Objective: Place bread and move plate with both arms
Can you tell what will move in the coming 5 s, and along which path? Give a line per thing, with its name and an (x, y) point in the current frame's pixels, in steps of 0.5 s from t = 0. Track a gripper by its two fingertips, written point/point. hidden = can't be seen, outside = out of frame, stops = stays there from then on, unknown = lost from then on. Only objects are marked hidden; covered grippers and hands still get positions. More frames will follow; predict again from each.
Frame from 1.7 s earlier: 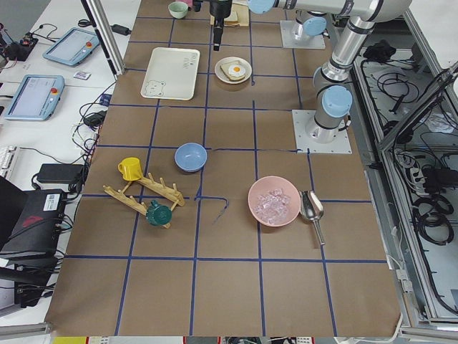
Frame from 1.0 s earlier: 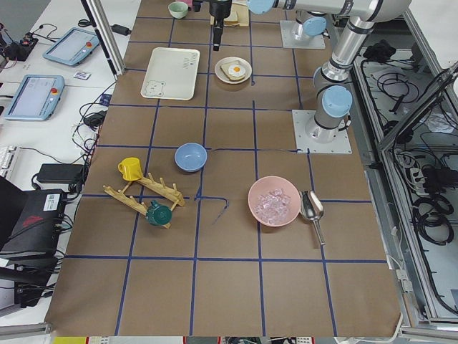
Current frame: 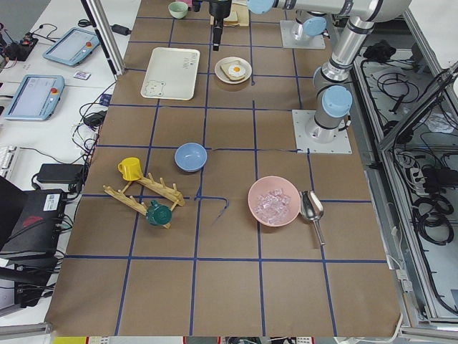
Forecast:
robot's right gripper: outside outside outside outside outside outside outside outside (224, 6)/outside (224, 15)/(226, 5) (223, 20)/(225, 12)

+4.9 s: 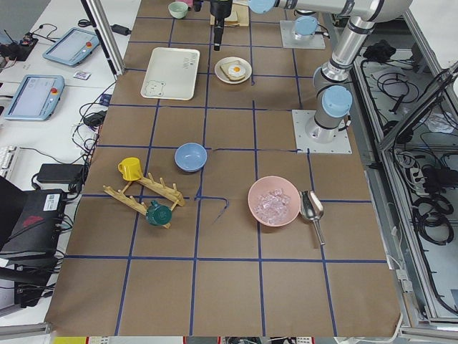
loose bread slice: (228, 17) (228, 17) (228, 17) (228, 17) (228, 17) (228, 13) (227, 10) (228, 21) (231, 44) (234, 55) (235, 63)
robot's right gripper: (223, 19)/(225, 11) (224, 23)/(225, 16) (225, 23)/(226, 18) (225, 23)/(226, 19) (226, 21)/(226, 20) (225, 14)/(225, 14) (223, 4)/(223, 4) (221, 15)/(221, 15) (224, 40)/(224, 40) (226, 55)/(226, 55) (229, 61)/(230, 60)

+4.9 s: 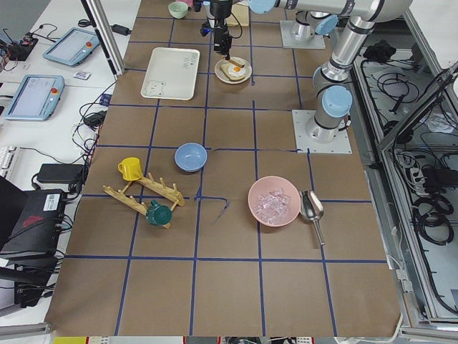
robot's left gripper: (217, 52)/(218, 37) (217, 52)/(218, 37) (217, 52)/(218, 37) (217, 52)/(218, 38) (214, 55)/(215, 41) (213, 67)/(213, 52) (221, 77)/(219, 62) (232, 86)/(230, 72) (236, 90)/(234, 76) (236, 90)/(234, 77) (236, 87)/(235, 82)
robot's right gripper: (229, 60)/(229, 60) (230, 62)/(230, 61) (228, 64)/(232, 58) (221, 54)/(227, 44) (215, 29)/(219, 20) (216, 10)/(219, 0) (218, 2)/outside (220, 2)/outside outside outside outside

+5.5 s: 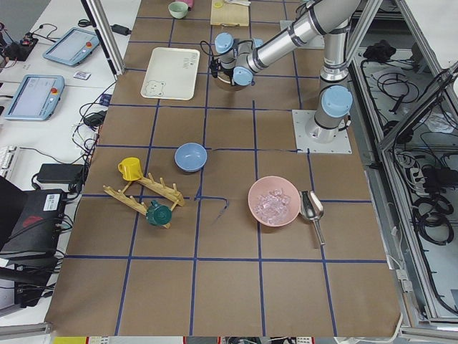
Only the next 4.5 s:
round cream plate: (233, 70) (231, 69) (216, 67) (196, 66) (181, 66) (177, 68) (173, 70) stops
robot's left gripper: (235, 85)/(235, 83) (232, 83)/(232, 82) (223, 78)/(222, 77) (197, 73)/(197, 73) (178, 78)/(178, 78) (176, 84)/(176, 83) (176, 83)/(176, 82) (180, 72)/(178, 58) (198, 53)/(197, 36) (215, 45)/(216, 30)

